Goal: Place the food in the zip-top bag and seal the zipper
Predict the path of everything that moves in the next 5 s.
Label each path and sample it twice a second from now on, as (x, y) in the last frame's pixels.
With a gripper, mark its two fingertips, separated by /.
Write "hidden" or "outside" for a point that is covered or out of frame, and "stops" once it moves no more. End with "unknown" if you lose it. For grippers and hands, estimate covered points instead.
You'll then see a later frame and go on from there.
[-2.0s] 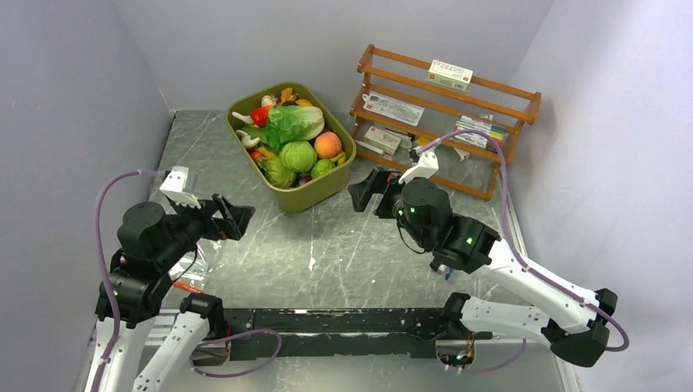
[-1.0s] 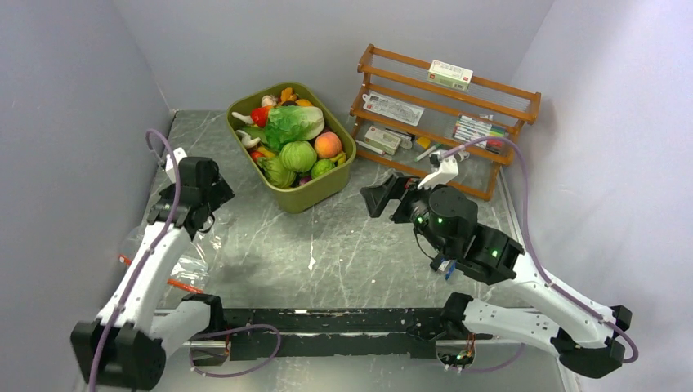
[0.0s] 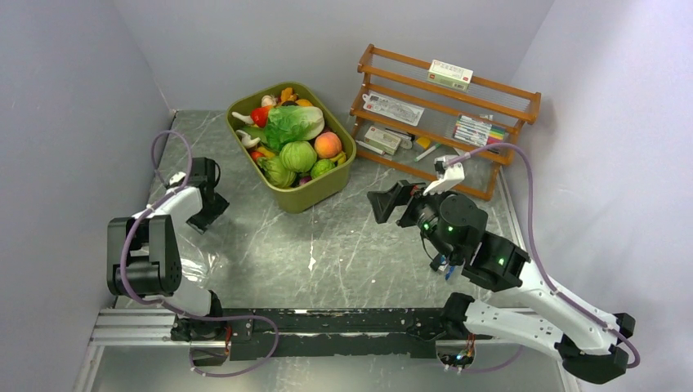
clear zip-top bag with orange zipper: (178, 248) (184, 247) (208, 238) (232, 216) (249, 202) (262, 198) (287, 197) (318, 196) (322, 202) (319, 204) (316, 206)
robot's left gripper: (204, 230)/(218, 215) (219, 226)/(221, 224) (250, 215)/(252, 213) (259, 204)/(260, 203) (260, 192)/(260, 191) (258, 197)/(262, 188) (234, 191)/(258, 195) (247, 202)/(270, 227) (253, 208)/(271, 241) (271, 214)/(281, 247) (278, 209)/(288, 242)
robot's right gripper: (369, 192)/(402, 189) (365, 194)/(399, 191) (347, 217)/(375, 209) (320, 232)/(335, 227) (272, 250)/(285, 239) (267, 245)/(268, 245) (299, 231)/(300, 231) (328, 216)/(329, 216) (333, 223)/(333, 224) (329, 224)/(329, 225) (327, 227)/(327, 228)

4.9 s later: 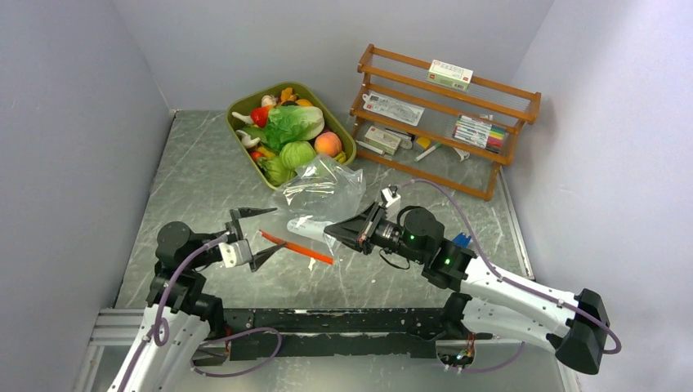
clear zip-top bag with orange zipper: (315, 207) (322, 203) (322, 203) (319, 204) (318, 205) (318, 209) (321, 213) (320, 212) (328, 231) (342, 257) (328, 239)
robot's left gripper: (277, 209)/(286, 242) (284, 210)/(294, 240) (287, 210)/(296, 238) (283, 205)/(292, 229) (288, 205)/(294, 227) (291, 207)/(297, 228) (289, 207)/(295, 225) (294, 213)/(298, 241) (296, 236)/(296, 265) (300, 232)/(303, 260) (303, 227)/(309, 256)
robot's right gripper: (326, 228)/(326, 228) (333, 223)/(333, 224) (331, 223)/(332, 224) (331, 225)/(331, 226) (329, 228)/(329, 229) (328, 229)/(328, 230) (331, 238)/(331, 239) (332, 235)/(332, 236) (346, 257)/(347, 258) (355, 255)/(356, 257) (330, 221)/(331, 222)

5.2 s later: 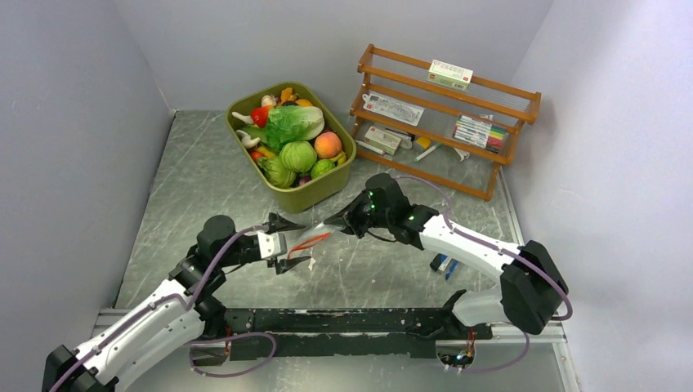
robot's left gripper: (305, 227)/(310, 256) (300, 217)/(308, 244) (310, 222)/(314, 252) (307, 217)/(313, 245) (305, 215)/(310, 240) (310, 224)/(311, 227) (309, 201)/(311, 202) (303, 208)/(305, 208) stops
robot's right gripper: (326, 221)/(327, 223) (325, 221)/(326, 222) (325, 221)/(326, 222) (325, 221)/(326, 222) (325, 222)/(326, 223) (322, 213)/(329, 221) (353, 204)/(375, 216) (329, 217)/(352, 221) (306, 223)/(325, 224) (302, 222)/(321, 222) (312, 220)/(326, 220)

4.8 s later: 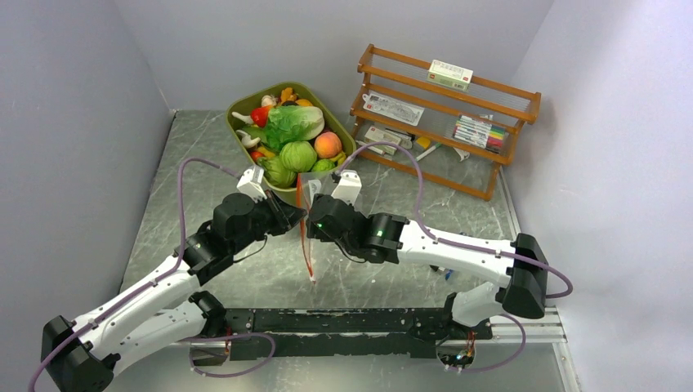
clear zip-top bag with orange zipper: (323, 226) (322, 225) (321, 224) (320, 223) (317, 221) (317, 218) (330, 219) (357, 221) (373, 222) (368, 223) (366, 224)
robot's left gripper: (303, 211)/(305, 211) (305, 212)/(306, 211) (298, 215)/(300, 215) (290, 208)/(300, 207) (301, 211)/(318, 212) (281, 209)/(284, 209) (291, 210)/(308, 214) (273, 176)/(305, 185) (277, 157)/(310, 161) (277, 158)/(309, 162) (281, 153)/(312, 156)
robot's right gripper: (308, 221)/(324, 222) (307, 225)/(321, 225) (327, 222)/(328, 222) (329, 215)/(331, 215) (320, 212)/(322, 212) (343, 208)/(344, 208) (349, 211)/(350, 211) (373, 214)/(375, 214) (377, 220)/(378, 220) (371, 220)/(373, 220) (365, 222)/(367, 222)

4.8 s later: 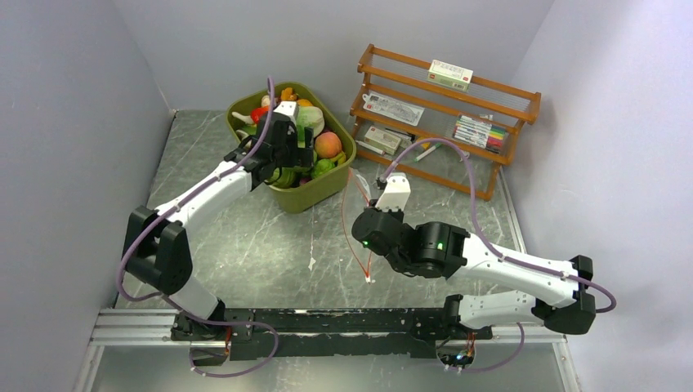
clear zip-top bag with orange zipper: (366, 224) (366, 224) (365, 224) (364, 224) (360, 224) (352, 218) (348, 218) (343, 217) (331, 217) (319, 216) (311, 215)
round light green cabbage: (298, 156) (298, 156) (298, 156) (297, 158) (292, 162) (291, 180) (307, 198) (317, 210) (309, 207) (298, 205) (292, 206)
robot's left gripper: (280, 152)/(311, 155) (283, 152)/(311, 154) (280, 154)/(311, 156) (281, 155)/(308, 156) (275, 158)/(299, 161) (271, 176)/(290, 183) (300, 206)/(306, 213) (306, 205)/(310, 212) (292, 202)/(304, 206) (281, 200)/(296, 203) (275, 203)/(292, 205)
robot's right gripper: (366, 221)/(368, 221) (365, 222)/(367, 222) (363, 220)/(365, 220) (362, 221)/(364, 221) (360, 223)/(361, 223) (351, 214)/(352, 214) (340, 212)/(341, 212) (338, 213)/(339, 213) (330, 210)/(331, 210) (319, 212)/(321, 212) (308, 211)/(309, 211)

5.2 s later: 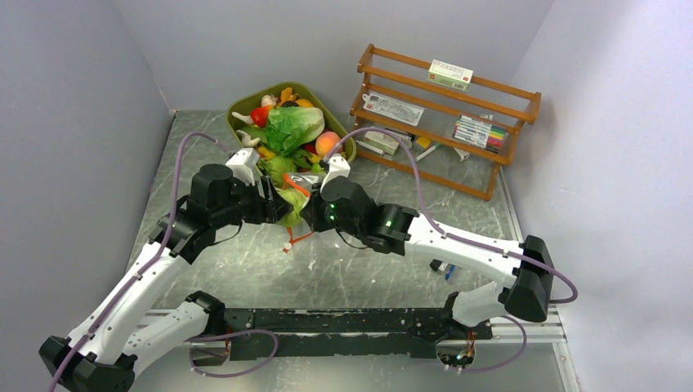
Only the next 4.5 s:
clear zip-top bag with orange zipper: (307, 214) (309, 219) (337, 227) (323, 226) (326, 224) (322, 225) (314, 230) (315, 230) (320, 235) (327, 239)
round light green cabbage: (289, 207) (294, 213) (330, 239) (315, 235) (319, 232) (319, 233) (317, 238) (321, 238) (324, 243) (333, 246)
robot's left gripper: (274, 205)/(292, 207) (273, 207)/(293, 208) (256, 202)/(277, 203) (270, 231)/(285, 231) (279, 236)/(287, 235) (304, 231)/(308, 230) (295, 218)/(304, 219) (269, 223)/(290, 224) (287, 230)/(295, 230) (302, 221)/(304, 221)
robot's right gripper: (301, 213)/(302, 212) (314, 220)/(315, 220) (320, 218)/(322, 218) (321, 209)/(322, 209) (315, 208)/(316, 208) (309, 209)/(310, 209) (308, 207)/(309, 207) (313, 207)/(314, 207) (319, 221)/(320, 221) (333, 208)/(346, 208)

